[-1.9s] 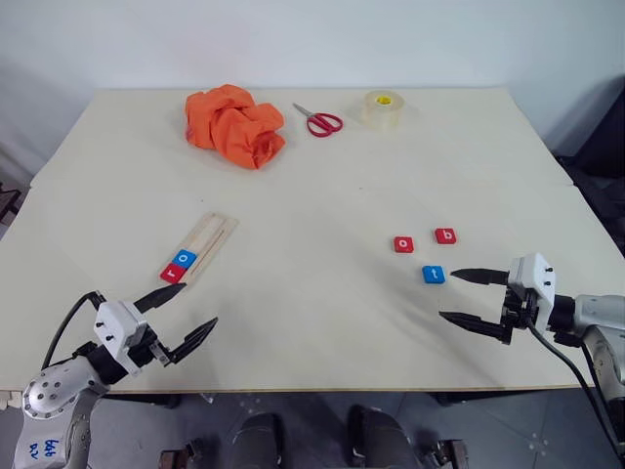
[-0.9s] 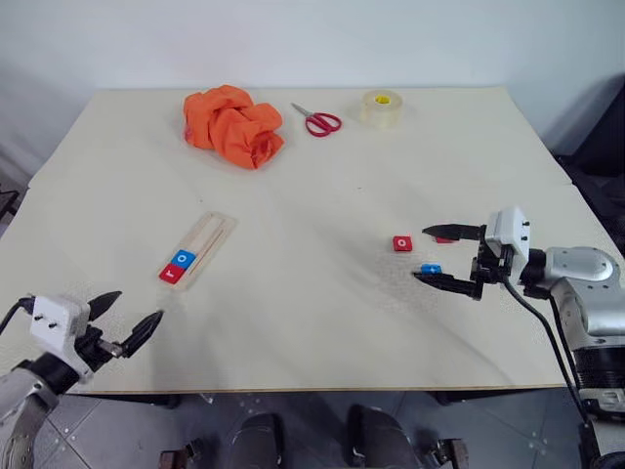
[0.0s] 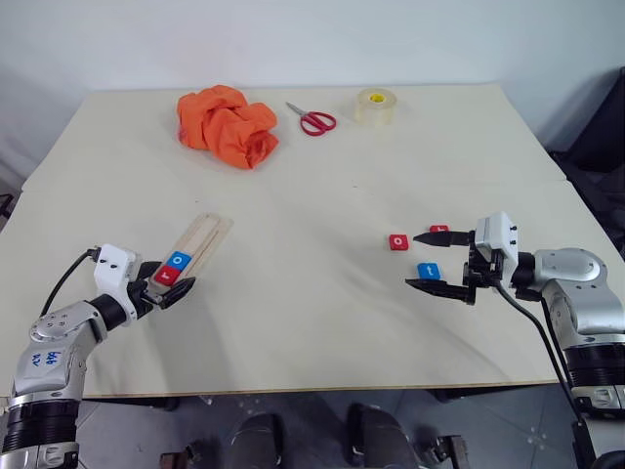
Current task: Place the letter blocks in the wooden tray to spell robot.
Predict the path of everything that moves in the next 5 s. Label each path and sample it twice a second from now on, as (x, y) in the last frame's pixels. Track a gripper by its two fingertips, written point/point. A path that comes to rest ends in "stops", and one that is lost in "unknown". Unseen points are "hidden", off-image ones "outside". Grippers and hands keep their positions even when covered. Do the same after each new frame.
wooden tray: (191, 254) (199, 256) (281, 268) (327, 290) (333, 300) (334, 303) (333, 303) (333, 303) (332, 303) (334, 303) (328, 303)
red letter r block: (167, 276) (176, 274) (249, 277) (290, 290) (298, 297) (300, 299) (300, 299) stops
blue letter o block: (179, 261) (189, 260) (267, 269) (310, 287) (318, 296) (320, 299) (320, 299) stops
left gripper: (164, 262)/(195, 278) (170, 263)/(198, 281) (248, 262)/(261, 294) (293, 274)/(298, 312) (298, 276)/(300, 318) (268, 265)/(274, 310) (259, 273)/(261, 322) (263, 275)/(264, 325) (265, 273)/(266, 323) stops
right gripper: (413, 238)/(404, 280) (415, 238)/(406, 280) (424, 252)/(416, 295) (445, 262)/(433, 306) (452, 261)/(436, 303) (460, 249)/(433, 278) (474, 262)/(437, 277) (477, 266)/(438, 277) (474, 247)/(436, 258) (457, 227)/(421, 234) (445, 226)/(420, 229)

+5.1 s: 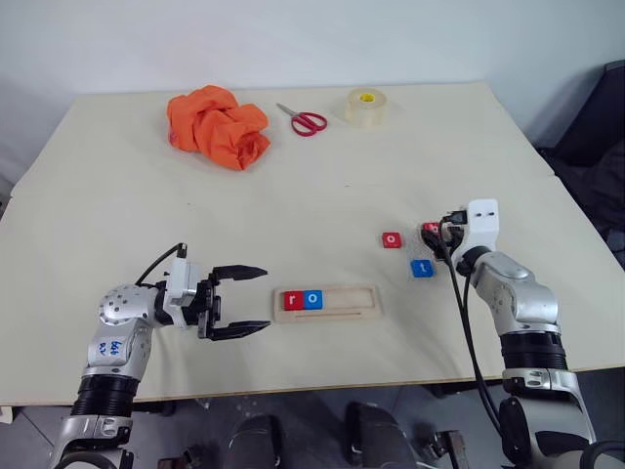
red letter b block: (433, 230) (434, 226) (432, 292) (425, 300) (426, 300) (427, 300) (428, 300) (405, 296) (374, 295) (342, 295) (336, 297)
left gripper: (268, 273)/(270, 322) (259, 278)/(259, 327) (250, 278)/(251, 328) (252, 278)/(253, 328) (254, 278)/(256, 329) (252, 283)/(255, 334) (249, 288)/(255, 339) (247, 287)/(253, 338) (247, 285)/(252, 336) (247, 284)/(252, 335) (247, 281)/(252, 331)
right gripper: (443, 227)/(421, 230) (445, 225)/(423, 228) (445, 290)/(420, 293) (443, 288)/(408, 301) (438, 284)/(416, 318) (429, 286)/(416, 314) (420, 289)/(416, 310) (396, 285)/(394, 306) (365, 285)/(363, 305) (334, 284)/(332, 305) (329, 280)/(328, 304)

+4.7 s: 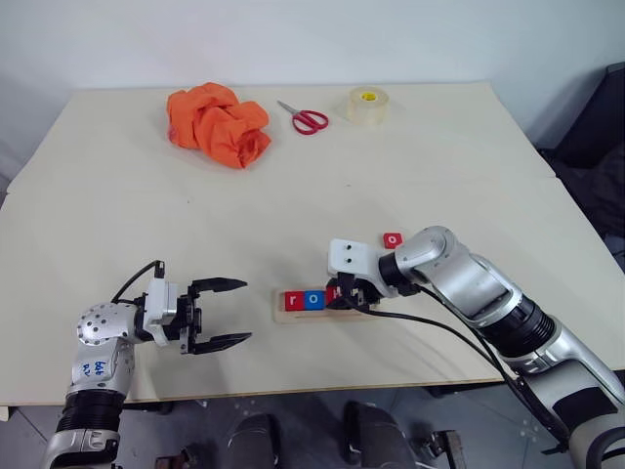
left gripper: (247, 283)/(252, 334) (247, 280)/(253, 329) (249, 277)/(254, 326) (246, 278)/(252, 327) (244, 278)/(250, 327) (236, 283)/(241, 332) (236, 283)/(242, 332) (239, 279)/(244, 329) (241, 275)/(245, 324) (238, 275)/(242, 322) (234, 273)/(238, 321)
right gripper: (327, 284)/(325, 307) (331, 277)/(331, 303) (337, 273)/(338, 289) (337, 281)/(337, 285) (344, 283)/(344, 286) (344, 296)/(344, 300) (347, 291)/(347, 295) (372, 271)/(365, 289) (435, 255)/(412, 289) (479, 261)/(447, 289) (469, 255)/(437, 281)

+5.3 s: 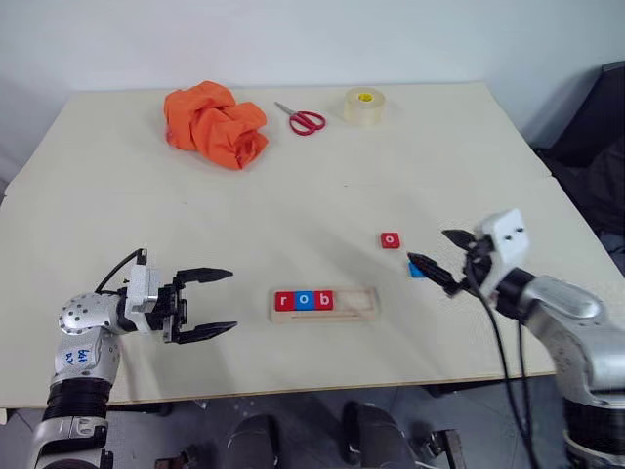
red letter o block: (390, 240) (390, 240) (394, 241) (423, 276) (421, 298) (419, 300) (417, 303) (411, 291) (362, 283) (344, 296) (342, 301)
left gripper: (233, 274)/(237, 322) (231, 280)/(234, 332) (230, 282)/(233, 334) (232, 275)/(236, 324) (235, 273)/(238, 323) (242, 282)/(246, 334) (244, 296)/(248, 350) (243, 298)/(250, 352) (242, 287)/(249, 340) stops
right gripper: (441, 232)/(407, 253) (400, 233)/(371, 243) (400, 234)/(380, 238) (434, 269)/(409, 274) (437, 280)/(406, 292) (431, 279)/(413, 314) (420, 290)/(415, 314) (412, 281)/(410, 303) (363, 272)/(362, 294) (344, 283)/(344, 310) (341, 283)/(342, 323)

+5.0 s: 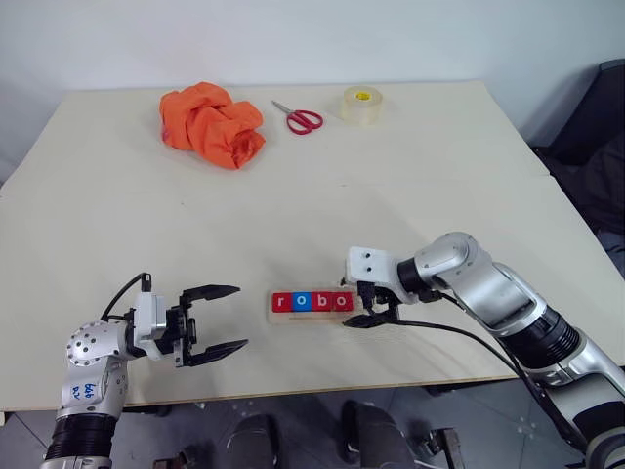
blue letter t block: hidden hidden (416, 268) (416, 268) (417, 268) (417, 276) (419, 286) (420, 288) (421, 288) (420, 288) (412, 281)
left gripper: (240, 288)/(248, 340) (244, 284)/(250, 336) (248, 280)/(253, 332) (248, 279)/(253, 331) (244, 280)/(248, 332) (245, 280)/(248, 332) (247, 280)/(249, 331) (247, 285)/(251, 336) (247, 293)/(254, 345) (242, 303)/(253, 356) (242, 287)/(253, 338)
right gripper: (341, 283)/(342, 323) (393, 277)/(380, 310) (445, 270)/(418, 297) (446, 257)/(410, 275) (430, 263)/(402, 267) (428, 274)/(406, 278) (433, 282)/(401, 285) (430, 279)/(402, 297) (420, 272)/(410, 313) (411, 275)/(412, 301) (401, 273)/(400, 292)

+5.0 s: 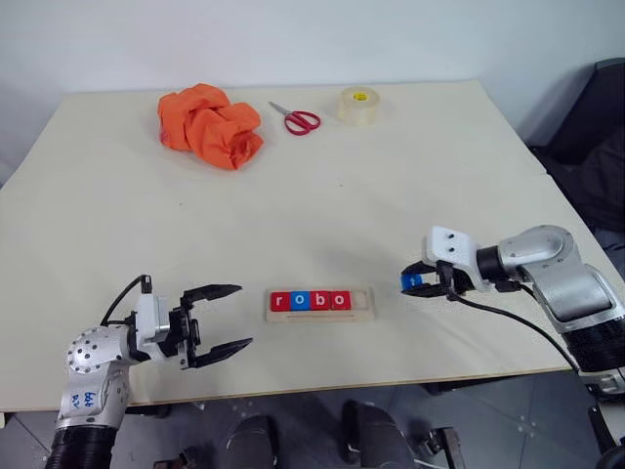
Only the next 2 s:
blue letter t block: (412, 281) (383, 292) (368, 297) (363, 299) (357, 301)
right gripper: (401, 273)/(400, 292) (372, 282)/(370, 302) (359, 282)/(357, 307) (356, 276)/(353, 310) (352, 271)/(349, 313)

